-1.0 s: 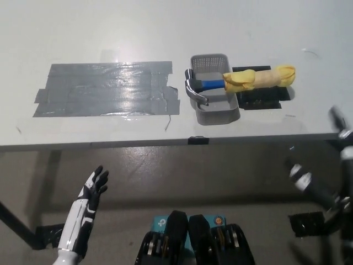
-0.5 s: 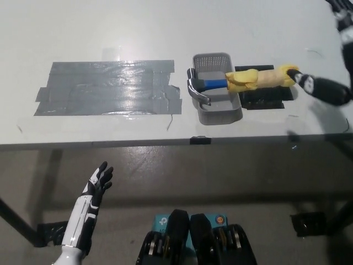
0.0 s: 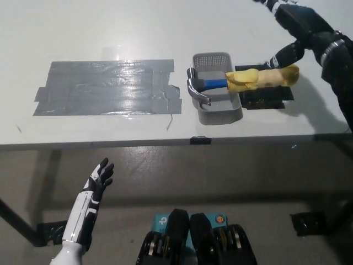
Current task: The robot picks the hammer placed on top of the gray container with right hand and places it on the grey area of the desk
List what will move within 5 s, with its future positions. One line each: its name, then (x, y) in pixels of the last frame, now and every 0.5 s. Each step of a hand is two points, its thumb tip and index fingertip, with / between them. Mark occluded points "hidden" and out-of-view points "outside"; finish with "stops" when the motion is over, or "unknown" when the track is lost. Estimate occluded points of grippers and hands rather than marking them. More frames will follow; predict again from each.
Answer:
hammer with yellow-wrapped handle: (242, 82) (242, 82) (242, 82) (242, 82) (242, 82) (241, 78) (240, 70) (242, 63) (240, 39) (195, 17) (129, 28)
left robot hand: (100, 182)/(106, 158) (95, 177)/(102, 152) (101, 177)/(102, 150) (101, 176)/(103, 149) (100, 176)/(103, 149) (99, 176)/(104, 150) (97, 176)/(104, 151) (97, 176)/(103, 151) (97, 175)/(103, 151) (102, 174)/(103, 150) (103, 172)/(105, 147)
right robot hand: (265, 65)/(255, 0) (273, 83)/(253, 29) (263, 96)/(247, 49) (257, 102)/(240, 58) (252, 103)/(234, 61) (250, 99)/(235, 62) (247, 90)/(241, 60) (249, 85)/(248, 53) (246, 65)/(248, 30) (206, 43)/(207, 5) (146, 53)/(142, 16)

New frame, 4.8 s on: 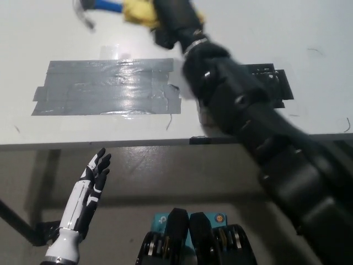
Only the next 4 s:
hammer with yellow-wrapped handle: (138, 10) (116, 53) (121, 91) (133, 107) stops
left robot hand: (103, 173)/(104, 149) (102, 170)/(106, 144) (101, 166)/(107, 140) (102, 165)/(108, 138) (103, 163)/(108, 136) (103, 161)/(109, 135) (104, 160)/(110, 138) (103, 166)/(109, 144) (99, 184)/(106, 163)
right robot hand: (155, 36)/(154, 0) (132, 77)/(125, 40) (133, 111)/(124, 73) (122, 104)/(121, 54) outside outside (225, 71)/(267, 21) (249, 173)/(288, 114) (235, 204)/(264, 149)

